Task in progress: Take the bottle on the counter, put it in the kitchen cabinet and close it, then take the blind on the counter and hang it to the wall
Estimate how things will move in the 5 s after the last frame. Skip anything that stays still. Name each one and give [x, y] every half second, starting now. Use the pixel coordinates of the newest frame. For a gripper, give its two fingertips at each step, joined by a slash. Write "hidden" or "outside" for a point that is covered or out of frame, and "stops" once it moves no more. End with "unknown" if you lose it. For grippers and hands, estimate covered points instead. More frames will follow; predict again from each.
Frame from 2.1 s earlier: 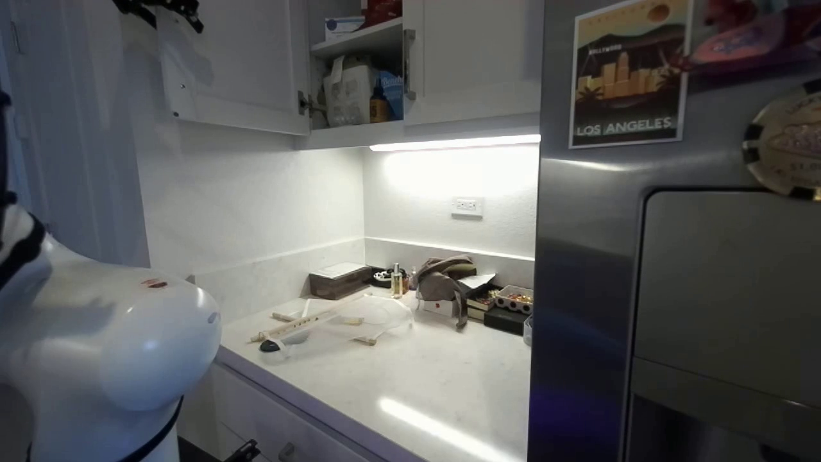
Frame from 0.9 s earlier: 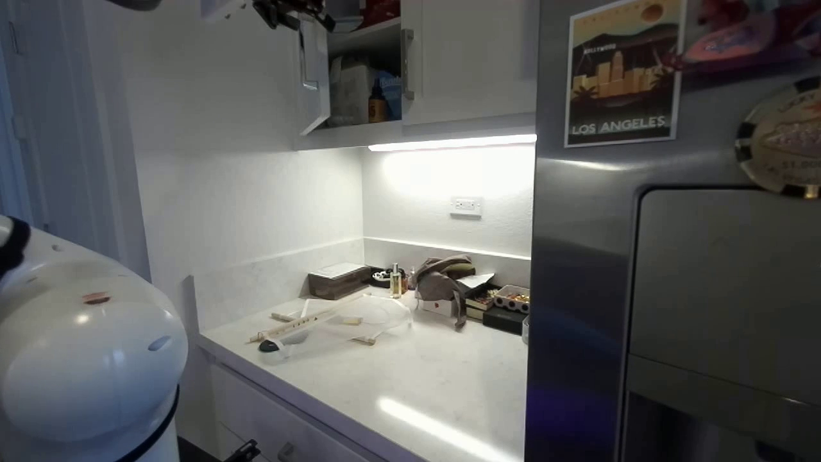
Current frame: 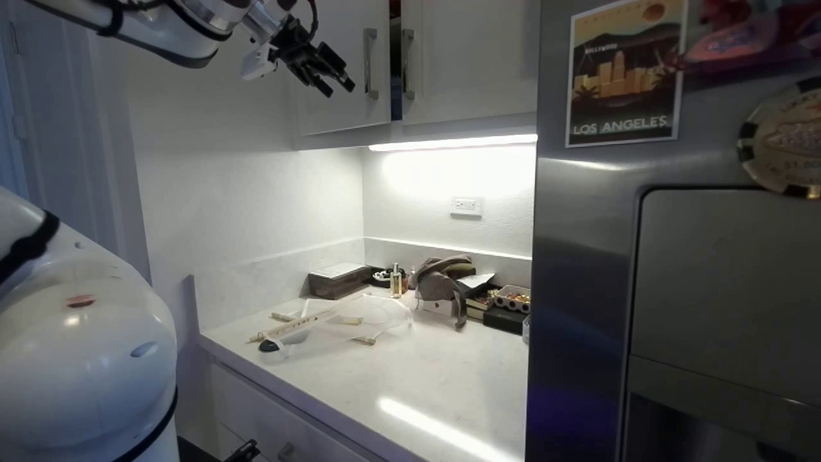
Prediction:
gripper: [352, 87]/[331, 93] [338, 127]/[317, 132] [319, 166]/[298, 169] [298, 180]/[275, 182] [276, 201]/[263, 199] [270, 221]/[266, 217] [277, 243]/[278, 237] [274, 239]/[276, 232] [293, 242]/[293, 236] [309, 263]/[307, 256] [316, 275]/[314, 272]

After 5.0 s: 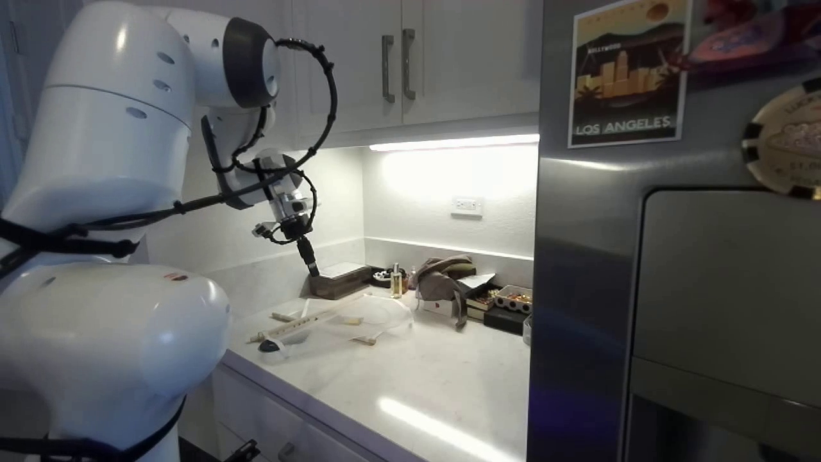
white mesh blind with wooden rods and earrings: [332, 325] [332, 325] [332, 325] [332, 325] [332, 325] [332, 325] [332, 325] [331, 322] [330, 319] [332, 310] [336, 299]
gripper: [316, 275]/[314, 272] [319, 288]/[318, 286] [323, 298]/[323, 297] [329, 302]/[328, 301] [330, 307]/[330, 306] [331, 309]/[330, 308] [334, 313]/[334, 312] [335, 311]/[335, 311] [337, 298]/[337, 297] [337, 278]/[337, 278] [339, 260]/[339, 259]

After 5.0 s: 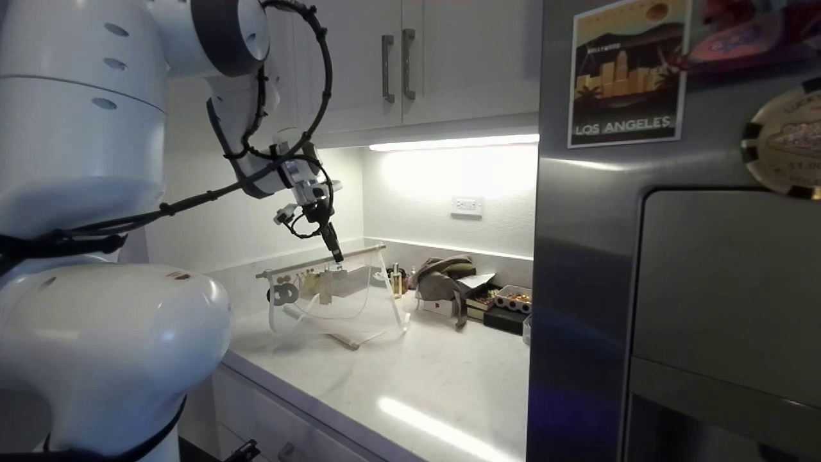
white mesh blind with wooden rods and earrings: [336, 299] [352, 287] [362, 281] [371, 276] [373, 276] [383, 290] [390, 318] [392, 351] [396, 379] stops
gripper: [339, 260]/[339, 259] [356, 238]/[355, 236] [387, 227]/[386, 224] [401, 227]/[401, 223] [400, 226]/[400, 221] [413, 249]/[412, 244] [422, 283]/[422, 277] [424, 312]/[423, 300] [424, 313]/[418, 287] [407, 311]/[401, 289] [406, 329]/[404, 312]

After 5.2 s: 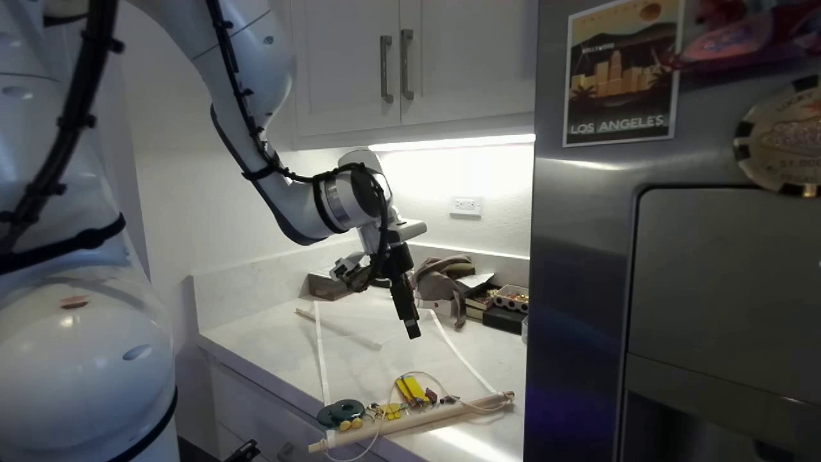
gripper: [416, 334]/[414, 319] [426, 364]/[424, 348] [415, 370]/[415, 355] [416, 374]/[416, 359] [418, 374]/[417, 358] [418, 372]/[415, 355] [428, 373]/[424, 361] [433, 375]/[427, 357] [429, 374]/[423, 356] stops

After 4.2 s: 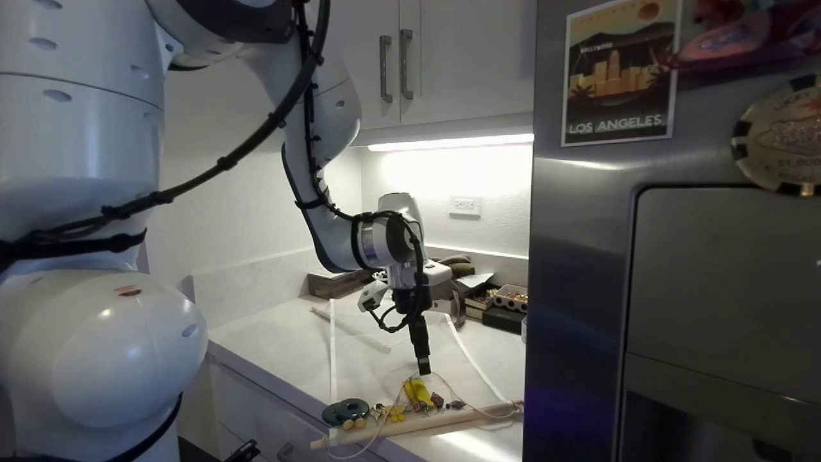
white mesh blind with wooden rods and earrings: [407, 380] [407, 380] [407, 380] [407, 381] [407, 382] [408, 383] [409, 384] [409, 380] [409, 371] [408, 362] [408, 355]
gripper: [426, 372]/[421, 353] [423, 373]/[419, 355] [423, 377]/[419, 359] [426, 382]/[423, 369] [426, 381]/[424, 369] [429, 378]/[429, 377] [433, 374]/[433, 373] [426, 325]/[426, 325] [405, 284]/[405, 284] [410, 257]/[410, 257] [414, 238]/[414, 238]

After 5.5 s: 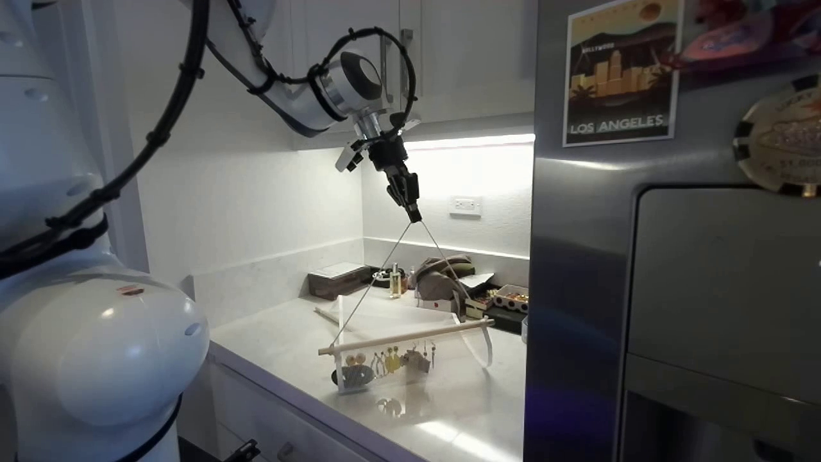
white mesh blind with wooden rods and earrings: [408, 346] [408, 342] [408, 338] [408, 338] [408, 339] [413, 332] [419, 324] [423, 314] [427, 305] [426, 301] [425, 297]
gripper: [417, 221]/[416, 221] [417, 211]/[417, 211] [418, 205]/[418, 205] [418, 207]/[418, 207] [418, 207]/[418, 207] [425, 203]/[425, 203] [447, 182]/[446, 182] [459, 164]/[458, 164] [470, 146]/[470, 147] [483, 118]/[483, 118] [493, 86]/[492, 87]

